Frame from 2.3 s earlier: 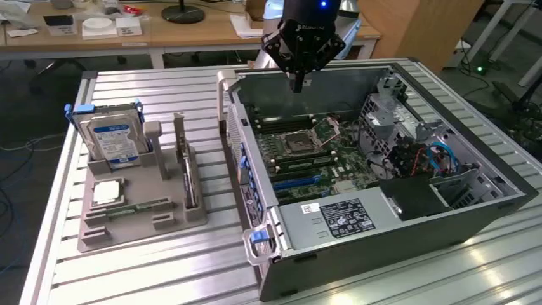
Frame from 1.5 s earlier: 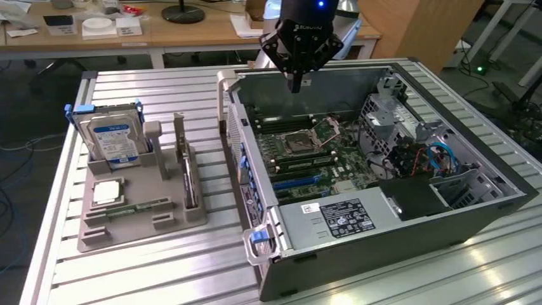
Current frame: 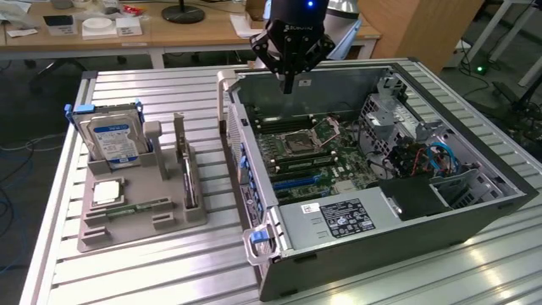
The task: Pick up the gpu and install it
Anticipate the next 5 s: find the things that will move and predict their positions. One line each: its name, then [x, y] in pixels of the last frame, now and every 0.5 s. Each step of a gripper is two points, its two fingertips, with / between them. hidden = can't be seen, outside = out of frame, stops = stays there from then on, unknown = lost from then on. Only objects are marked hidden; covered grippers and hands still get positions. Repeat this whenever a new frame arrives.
gripper: [285, 91]/[285, 91] [283, 91]/[283, 91] [281, 92]/[281, 92] [280, 92]/[279, 92] [278, 93]/[278, 93] [277, 93]/[277, 93] [276, 93]/[275, 93] [274, 94]/[274, 94] [273, 94]/[273, 94] stops

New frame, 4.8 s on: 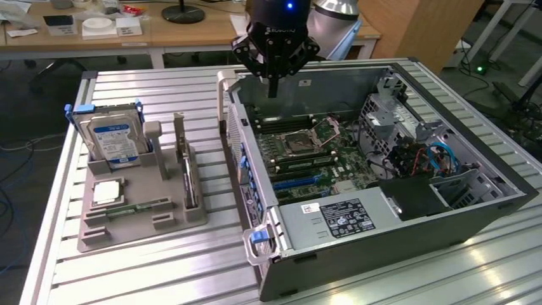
gripper: [270, 95]/[270, 95] [268, 96]/[268, 96] [266, 96]/[266, 96] [264, 97]/[263, 97] [261, 98]/[261, 98] [259, 98]/[259, 98] [256, 99]/[256, 99] [254, 100]/[254, 100] [252, 101]/[252, 101] [250, 101]/[250, 101] [247, 102]/[247, 102]

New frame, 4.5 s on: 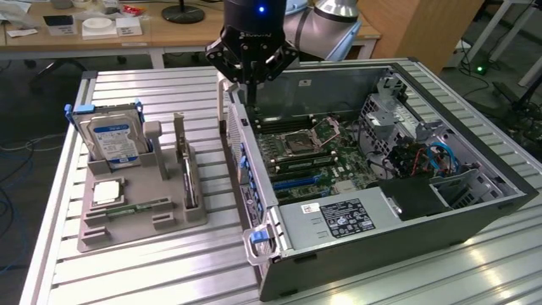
gripper: [250, 101]/[250, 101] [247, 102]/[247, 102] [244, 103]/[244, 103] [242, 104]/[241, 104] [239, 105]/[239, 105] [237, 106]/[236, 106] [234, 107]/[234, 107] [231, 107]/[231, 107] [229, 108]/[228, 108] [226, 109]/[225, 109] [222, 110]/[222, 110]

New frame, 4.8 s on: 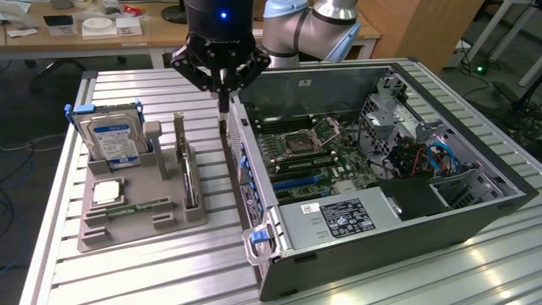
gripper: [224, 110]/[223, 110] [220, 111]/[220, 111] [217, 112]/[217, 112] [214, 113]/[214, 113] [211, 114]/[211, 114] [208, 115]/[207, 115] [204, 116]/[204, 116] [201, 117]/[201, 117] [197, 118]/[197, 118] [194, 120]/[193, 120] [190, 121]/[190, 121]

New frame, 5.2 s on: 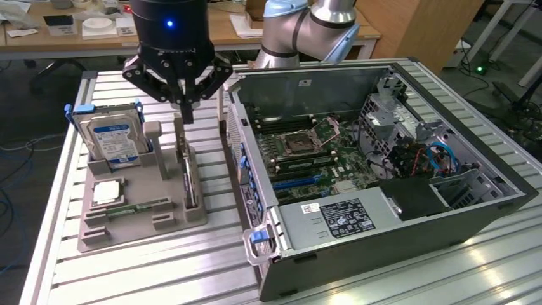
gripper: [188, 121]/[188, 121] [184, 123]/[184, 123] [180, 124]/[180, 124] [177, 125]/[176, 125] [176, 125]/[176, 125] [176, 125]/[176, 125] [177, 125]/[176, 126] [183, 125]/[169, 126] [192, 124]/[160, 126] [195, 116]/[155, 119] [194, 114]/[155, 117]

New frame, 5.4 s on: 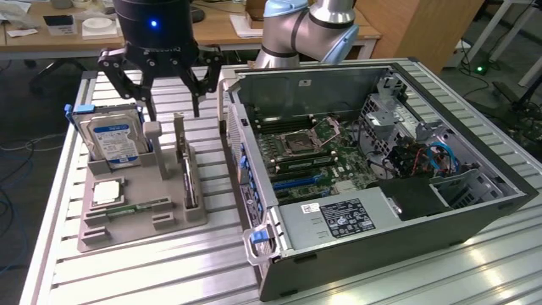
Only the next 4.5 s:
gripper: [194, 115]/[156, 118] [195, 116]/[156, 119] [194, 117]/[156, 120] [195, 120]/[156, 123] [195, 123]/[157, 127] [196, 127]/[158, 130] [196, 131]/[159, 134] [197, 133]/[160, 136] [197, 136]/[161, 140] [197, 140]/[161, 144]

